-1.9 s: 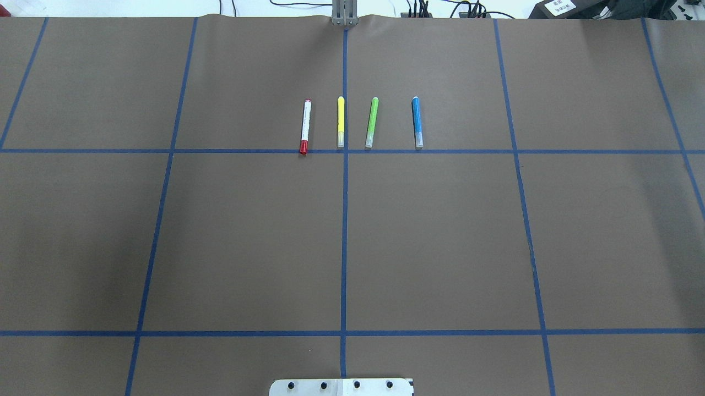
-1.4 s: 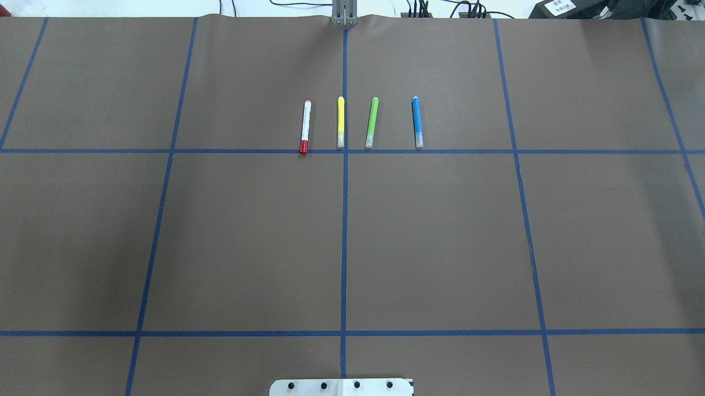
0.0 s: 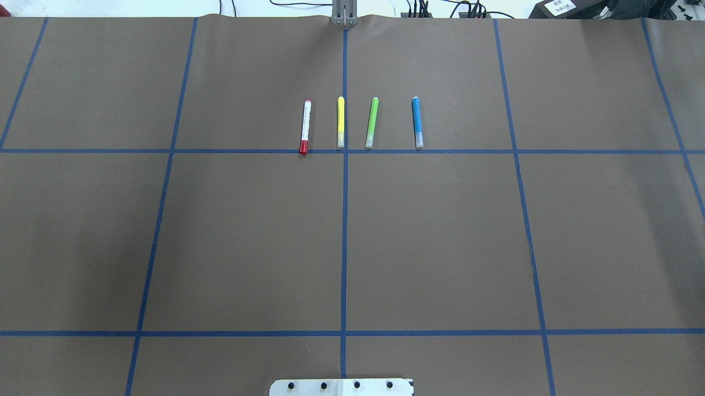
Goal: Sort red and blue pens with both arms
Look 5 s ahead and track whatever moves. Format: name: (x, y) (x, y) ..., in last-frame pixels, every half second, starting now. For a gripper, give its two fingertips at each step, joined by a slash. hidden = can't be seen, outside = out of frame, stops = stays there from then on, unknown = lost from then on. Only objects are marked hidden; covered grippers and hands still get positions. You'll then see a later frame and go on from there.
robot's left gripper: outside outside (78, 63)/(120, 71) (189, 74)/(229, 79) (260, 95)/(298, 99) (283, 121)/(318, 124) (288, 131)/(318, 133) (294, 135)/(321, 137) (300, 140)/(321, 141) (298, 142)/(319, 143) (301, 144)/(316, 145)
robot's right gripper: outside outside (635, 110)/(673, 101) (616, 105)/(655, 101) (569, 109)/(606, 107) (531, 99)/(568, 99) (512, 98)/(550, 97) (503, 97)/(541, 98) stops

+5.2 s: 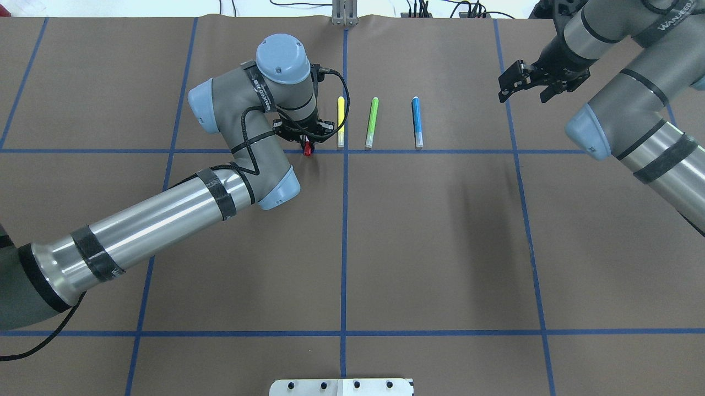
white marker with red cap: (308, 128) (302, 103) (289, 82) (278, 74) (267, 79) (259, 82) (255, 84) stops
robot's left gripper: (307, 145)/(313, 145) (300, 121)/(307, 121) (284, 98)/(291, 98) (276, 91)/(283, 90) (263, 100)/(269, 99) (257, 102)/(264, 101) (252, 104)/(259, 103) stops
robot's right gripper: (501, 99)/(539, 99) (496, 97)/(535, 97) (443, 91)/(482, 94) (414, 103)/(452, 107) (408, 122)/(441, 124) (411, 135)/(439, 135) (414, 139)/(437, 138) (414, 140)/(435, 139) (412, 141)/(432, 140) (413, 143)/(429, 142) (418, 143)/(425, 142)

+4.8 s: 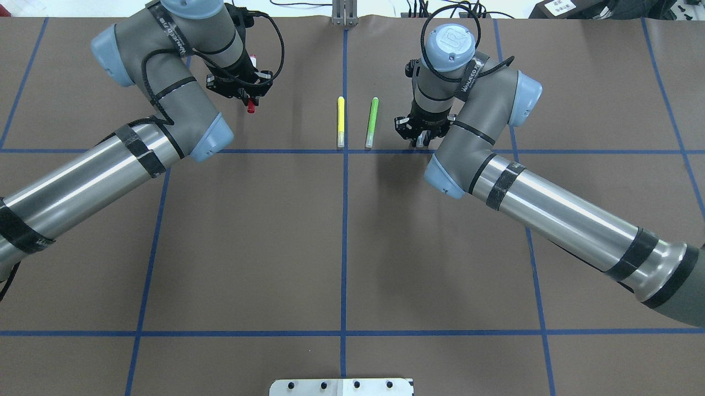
white marker with red cap: (252, 85) (247, 78) (217, 69) (161, 61) (96, 57) (32, 52) hidden hidden hidden hidden hidden
blue pen: (420, 122) (421, 107) (458, 93) hidden hidden hidden hidden hidden hidden hidden hidden
robot's left gripper: (250, 104)/(257, 104) (249, 101)/(256, 100) (218, 88)/(226, 88) (154, 75)/(162, 76) (77, 54)/(85, 56) outside/(3, 73) outside outside outside outside outside
robot's right gripper: (415, 143)/(427, 142) (416, 136)/(423, 135) (451, 115)/(458, 114) (542, 110)/(549, 108) (636, 127)/(643, 123) outside outside outside outside outside outside

